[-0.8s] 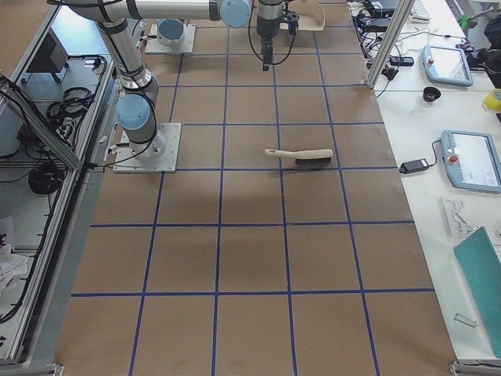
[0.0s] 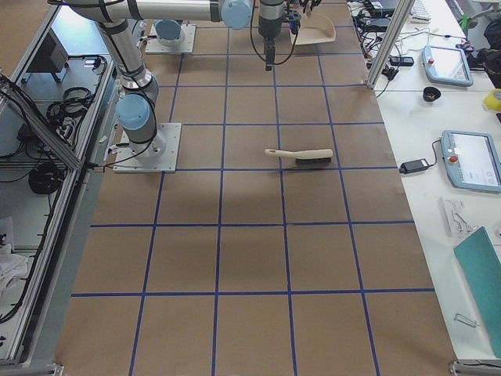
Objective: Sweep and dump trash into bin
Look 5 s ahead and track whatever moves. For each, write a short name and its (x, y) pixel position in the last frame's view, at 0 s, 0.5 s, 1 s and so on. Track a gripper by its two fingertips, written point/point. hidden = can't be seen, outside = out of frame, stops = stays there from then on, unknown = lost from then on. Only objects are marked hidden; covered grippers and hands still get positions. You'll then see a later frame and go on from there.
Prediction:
beige dustpan: (315, 28) (307, 33) (300, 38) (296, 40) stops
robot's left gripper: (304, 15)/(309, 14) (295, 23)/(301, 24) (290, 21)/(295, 22) (292, 20)/(297, 21) (293, 22)/(298, 23) (293, 23)/(298, 23) (290, 22)/(299, 23) (292, 10)/(307, 11) outside outside outside

